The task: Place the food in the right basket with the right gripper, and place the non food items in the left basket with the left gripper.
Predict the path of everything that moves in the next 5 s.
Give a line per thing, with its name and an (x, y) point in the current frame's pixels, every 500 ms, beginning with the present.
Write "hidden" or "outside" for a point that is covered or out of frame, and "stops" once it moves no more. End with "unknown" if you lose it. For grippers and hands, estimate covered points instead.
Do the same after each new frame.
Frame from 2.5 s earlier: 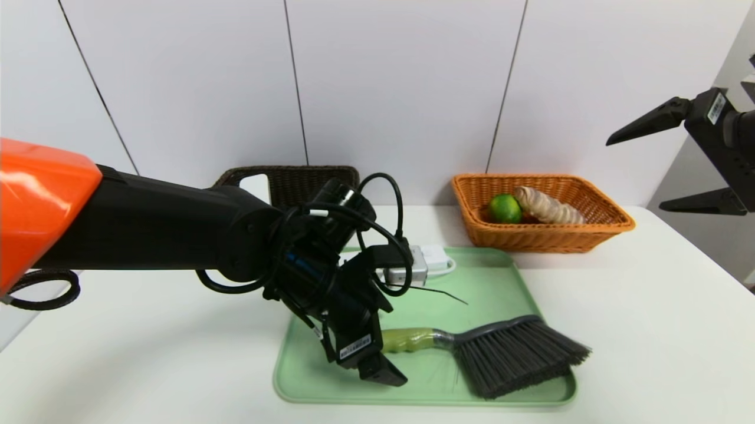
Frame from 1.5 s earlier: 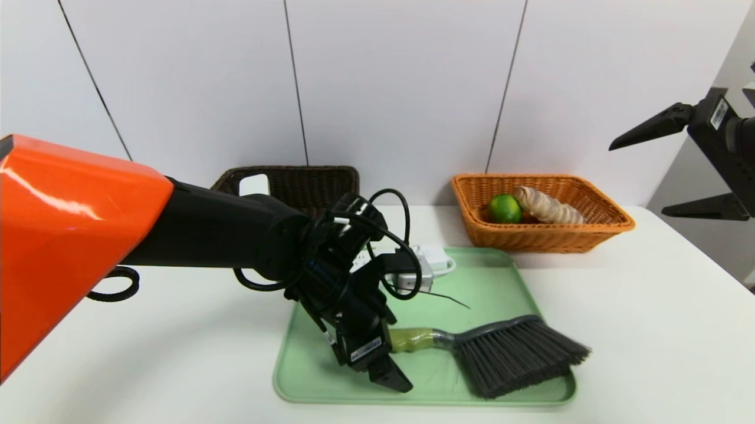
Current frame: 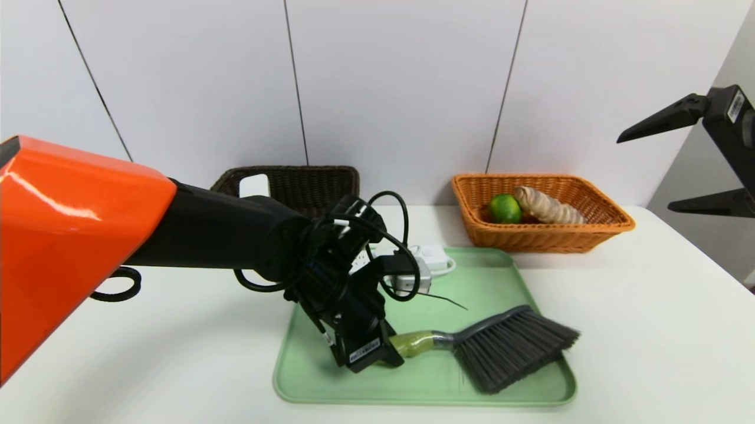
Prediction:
green-handled brush: (468, 346) (433, 276) (398, 207) (361, 142) (288, 149) (231, 157) (236, 165) (247, 177) (266, 181) (269, 186) (252, 204)
robot's left gripper: (394, 344) (394, 320) (379, 255) (275, 169) (181, 160) (160, 173) (172, 175) (180, 181) (205, 177) (209, 181) (213, 176)
robot's right gripper: (660, 171) (665, 169) (670, 168) (668, 176) (669, 181) (663, 192) (658, 196) (655, 203) (660, 208) (661, 207) (666, 206)

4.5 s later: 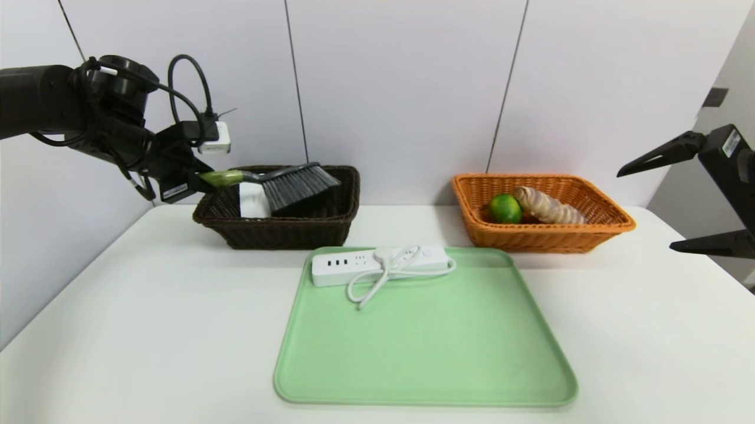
green-handled brush: (269, 186) (251, 205) (250, 206) (250, 206) hidden hidden hidden hidden hidden hidden hidden
robot's left gripper: (209, 181) (212, 173) (270, 151) (339, 179) (350, 236) (377, 276) (377, 284) (381, 277) (383, 280) stops
robot's right gripper: (661, 207) (667, 206) (669, 210) (672, 213) (666, 193) (649, 198) (644, 204) (655, 201) (662, 201) stops

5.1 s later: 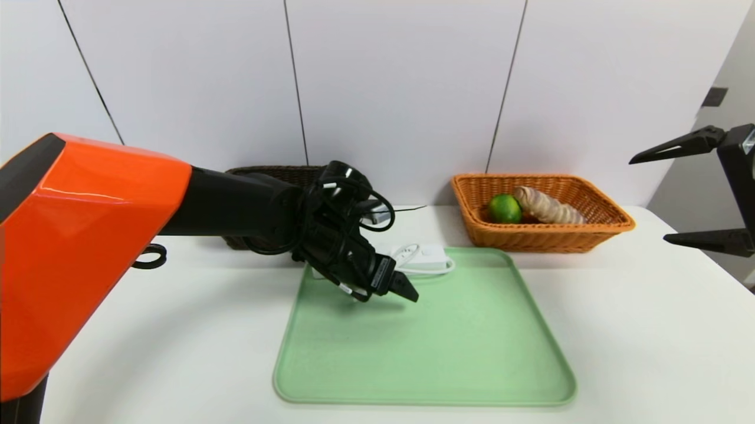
white power strip: (382, 266) (382, 266) (386, 267) (389, 267) (392, 266) (396, 259) (356, 189) (315, 134) (274, 139) (283, 157) (279, 170)
robot's left gripper: (387, 283) (390, 284) (390, 287) (390, 291) (391, 280) (392, 276) (375, 227) (267, 145) (244, 152) (252, 169) (252, 178)
robot's right gripper: (665, 199) (665, 197) (667, 193) (671, 192) (673, 192) (673, 197) (672, 203) (676, 210) stops

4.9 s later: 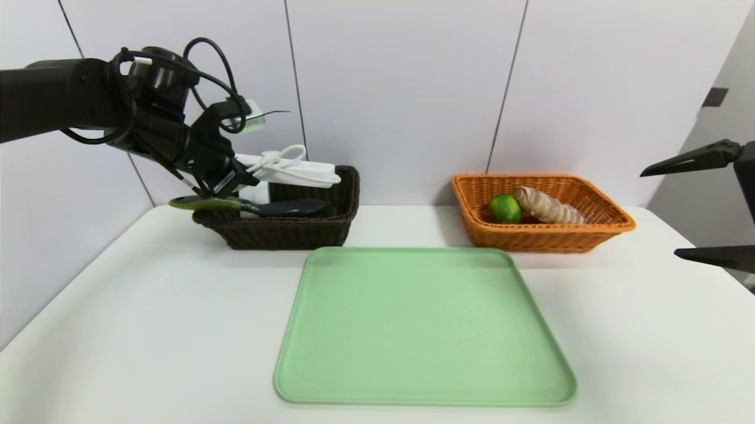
white power strip: (278, 170) (282, 176) (286, 182) (290, 186) (286, 189) stops
robot's left gripper: (251, 177) (257, 183) (261, 188) (263, 190) (260, 181) (222, 118) (4, 200) outside stops
robot's right gripper: (678, 213) (679, 213) (679, 212) (681, 210) (685, 209) (694, 202) (730, 190) outside stops

